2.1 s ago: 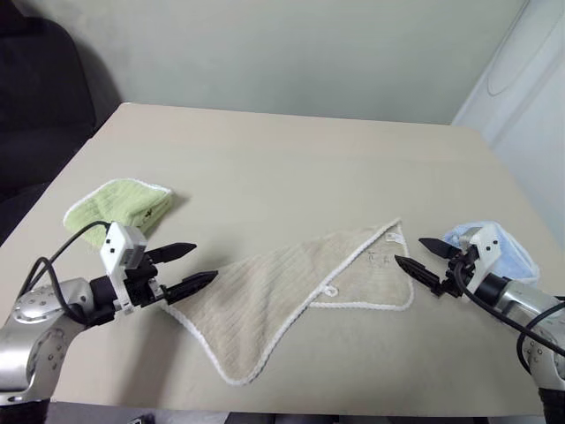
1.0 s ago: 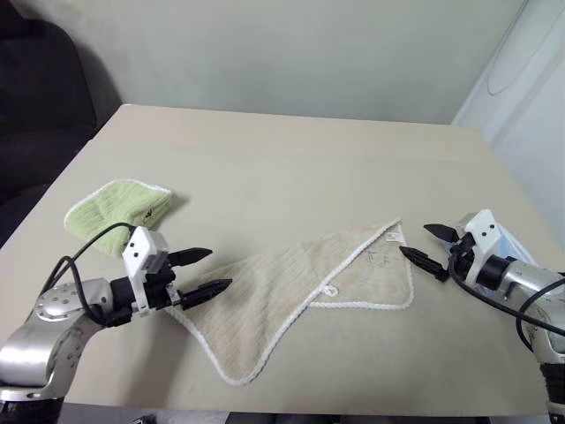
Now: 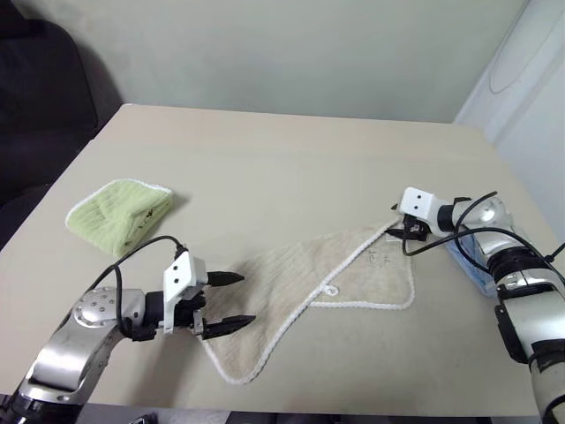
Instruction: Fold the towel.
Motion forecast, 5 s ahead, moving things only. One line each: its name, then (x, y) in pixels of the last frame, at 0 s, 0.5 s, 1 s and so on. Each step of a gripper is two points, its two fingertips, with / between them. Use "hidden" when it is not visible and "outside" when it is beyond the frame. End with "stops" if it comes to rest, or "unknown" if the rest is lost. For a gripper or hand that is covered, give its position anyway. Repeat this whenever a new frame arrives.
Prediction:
left gripper: (245, 277)/(256, 316) (246, 301)/(242, 347) (250, 325)/(228, 381) (247, 358)/(229, 400) (245, 363)/(234, 390) (247, 329)/(243, 341) (246, 290)/(246, 297) (242, 295)/(243, 326) (248, 345)/(238, 380) (246, 354)/(239, 378) (241, 314)/(240, 320)
right gripper: (391, 208)/(385, 231) (385, 212)/(383, 224) (380, 212)/(378, 217) (383, 217)/(380, 222) (387, 221)/(384, 226) (390, 222)/(387, 226) (393, 223)/(390, 227) (395, 225)/(392, 230) (393, 227)/(389, 231) (392, 228)/(388, 232) (398, 224)/(395, 229)

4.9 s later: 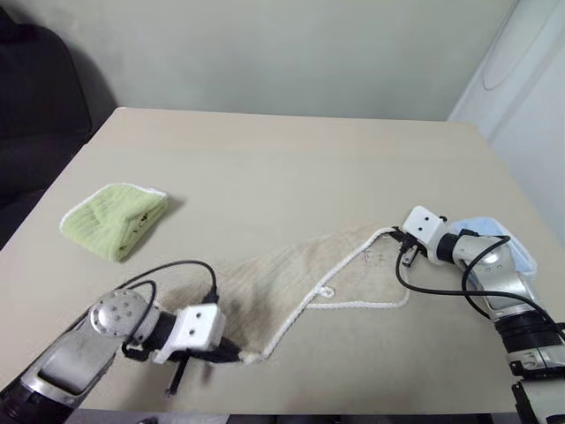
beige towel: (286, 286) (298, 232) (324, 149) (331, 225) (324, 266) (322, 267) (319, 255) stops
left gripper: (242, 352)/(241, 359) (236, 170)/(236, 174) (226, 85)/(227, 89) (218, 229)/(218, 233) (209, 279)/(209, 282) (209, 265)/(209, 268) (210, 234)/(211, 237) (214, 241)/(215, 244) (207, 237)/(225, 254) (181, 225)/(208, 241) (184, 236)/(209, 256)
right gripper: (392, 228)/(388, 232) (427, 195)/(423, 199) (465, 141)/(463, 145) (457, 238)/(453, 244) (453, 289)/(447, 297) (449, 276)/(443, 284) (438, 232)/(433, 238) (418, 227)/(415, 232) (420, 219)/(411, 243) (446, 192)/(427, 221) (442, 214)/(431, 235)

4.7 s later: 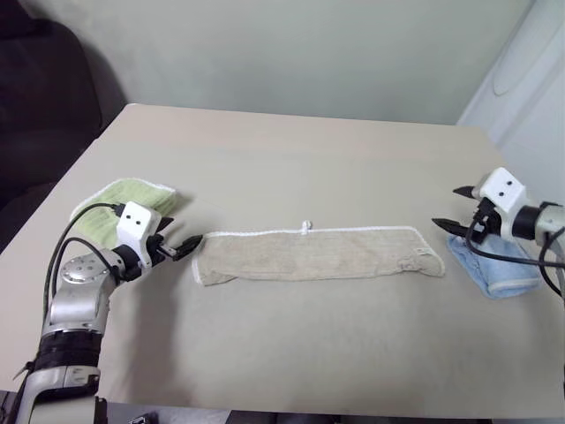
beige towel: (316, 254) (316, 254) (315, 255) (314, 255) (312, 255) (312, 256) (311, 257) (309, 257) (301, 259) (296, 260) (294, 260)
left gripper: (174, 219)/(203, 236) (190, 247)/(213, 269) (204, 263)/(223, 289) (215, 261)/(232, 291) (222, 261)/(239, 293) (225, 265)/(241, 299) (227, 270)/(242, 304) (232, 275)/(246, 309) (237, 279)/(251, 312) stops
right gripper: (453, 191)/(432, 219) (435, 230)/(430, 246) (421, 255)/(427, 266) (413, 258)/(422, 276) (405, 256)/(416, 278) (407, 256)/(415, 271) (408, 255)/(414, 264) (397, 240)/(397, 245) (357, 238)/(354, 242) (328, 249)/(319, 261) (340, 236)/(328, 250)

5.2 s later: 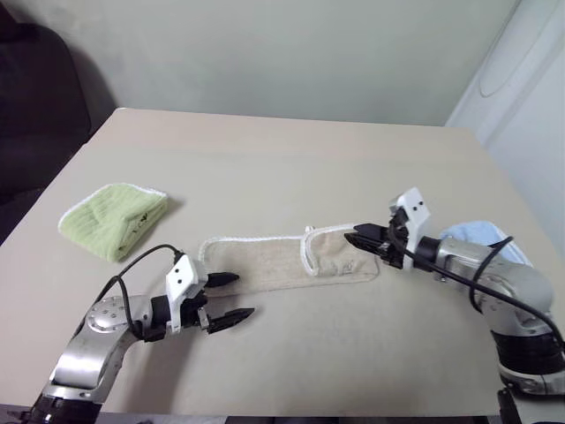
beige towel: (293, 260) (293, 261) (290, 262) (287, 263) (288, 262) (295, 261) (301, 260) (298, 260) (311, 249) (337, 242) (345, 245)
left gripper: (239, 276)/(254, 309) (219, 261)/(238, 276) (213, 272)/(224, 284) (207, 283)/(209, 293) (199, 288)/(195, 298) (213, 273)/(205, 292) (226, 259)/(215, 284) (229, 271)/(226, 277) (256, 228)/(255, 232) (348, 234)/(347, 237) (375, 255)/(373, 258)
right gripper: (353, 227)/(344, 234) (334, 248)/(328, 253) (333, 233)/(327, 237) (332, 217)/(326, 222) (331, 208)/(325, 213) (330, 210)/(324, 215) (329, 211)/(323, 216) (329, 211)/(323, 216) (340, 202)/(333, 206) (388, 183)/(381, 186) (409, 184)/(401, 185)

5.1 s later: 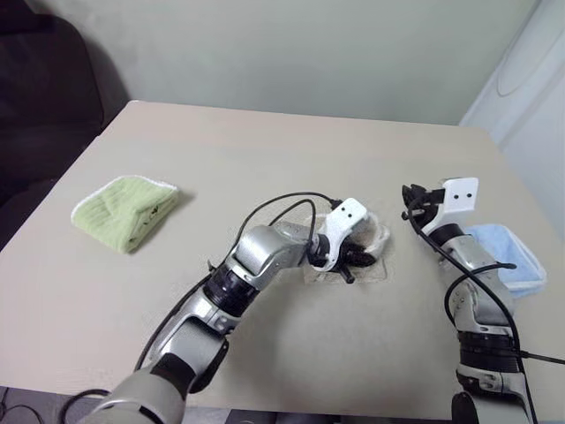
beige towel: (346, 246) (344, 248) (346, 248) (346, 249) (345, 249) (345, 249) (352, 245) (369, 234) (414, 209) (512, 237) (501, 246)
left gripper: (376, 259)/(374, 262) (321, 207)/(339, 220) (310, 207)/(322, 217) (329, 211)/(332, 216) (324, 198)/(323, 201) (308, 207)/(307, 209) (303, 210)/(302, 213) (304, 207)/(303, 210) (306, 203)/(305, 206) (325, 202)/(324, 205) (327, 206)/(326, 208)
right gripper: (411, 185)/(403, 185) (392, 191)/(388, 191) (369, 210)/(366, 211) (359, 226)/(356, 228) (363, 225)/(362, 228) (366, 233)/(371, 244) (371, 242)/(376, 252) (384, 235)/(389, 243) (427, 212)/(431, 219) (533, 243)/(532, 250) (507, 260)/(506, 266)

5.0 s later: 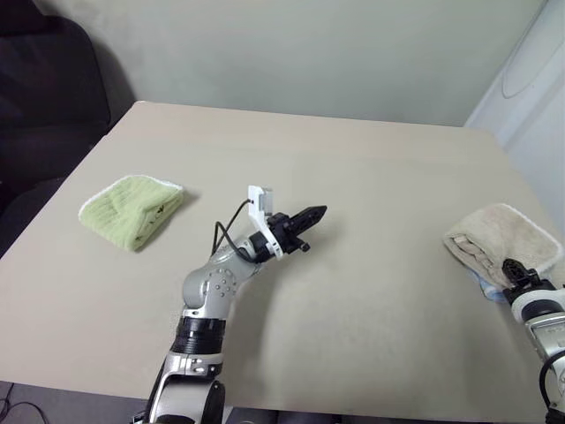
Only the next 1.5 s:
beige towel: (501, 246) (507, 254) (487, 242) (502, 246)
left gripper: (327, 206)/(326, 208) (327, 208)/(326, 211) (320, 212)/(319, 215) (281, 216)/(280, 219)
right gripper: (507, 260)/(506, 266) (540, 246)/(540, 268) (563, 212)/(527, 209) (419, 227)/(386, 231)

